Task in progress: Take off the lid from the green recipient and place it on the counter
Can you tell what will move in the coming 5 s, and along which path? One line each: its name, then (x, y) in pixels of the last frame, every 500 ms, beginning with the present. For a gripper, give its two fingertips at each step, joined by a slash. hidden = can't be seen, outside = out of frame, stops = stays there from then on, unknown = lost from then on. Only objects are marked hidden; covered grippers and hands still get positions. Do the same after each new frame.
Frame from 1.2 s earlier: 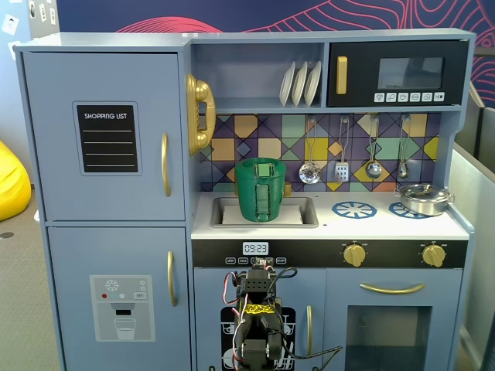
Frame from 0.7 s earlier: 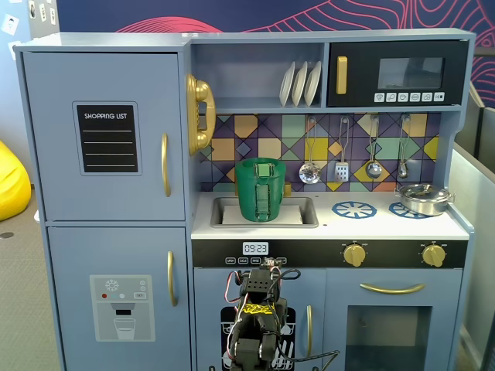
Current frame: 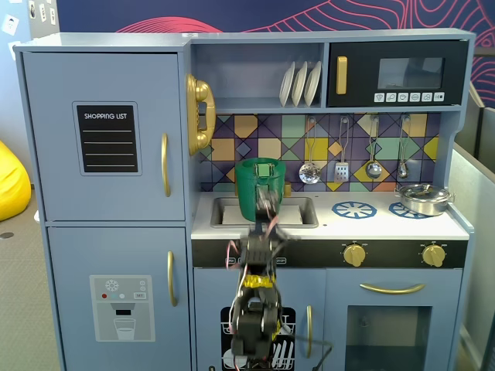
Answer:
green round lid: (260, 167) (260, 167) (260, 167) (260, 167) (261, 166) (256, 156) (305, 147) (327, 166) (340, 191) (347, 209) (344, 215)
black robot gripper: (259, 214)/(268, 214) (253, 173)/(272, 173) (255, 172)/(273, 172) (258, 170)/(273, 170) (259, 168)/(272, 168) (252, 158)/(266, 158) (295, 152)/(309, 154) (315, 170)/(330, 173) (327, 194)/(342, 197) (332, 210)/(350, 213) (329, 213)/(350, 216)

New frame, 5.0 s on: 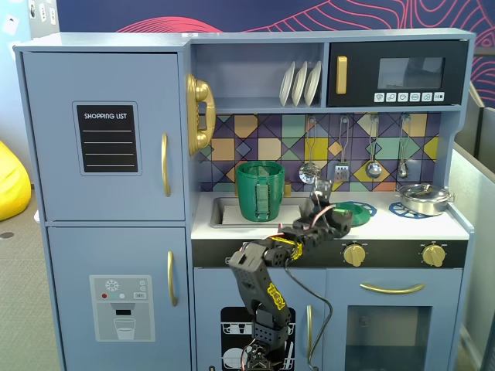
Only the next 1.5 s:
black robot gripper: (329, 213)/(350, 216) (287, 197)/(304, 200) (268, 243)/(280, 244) (257, 271)/(266, 271)

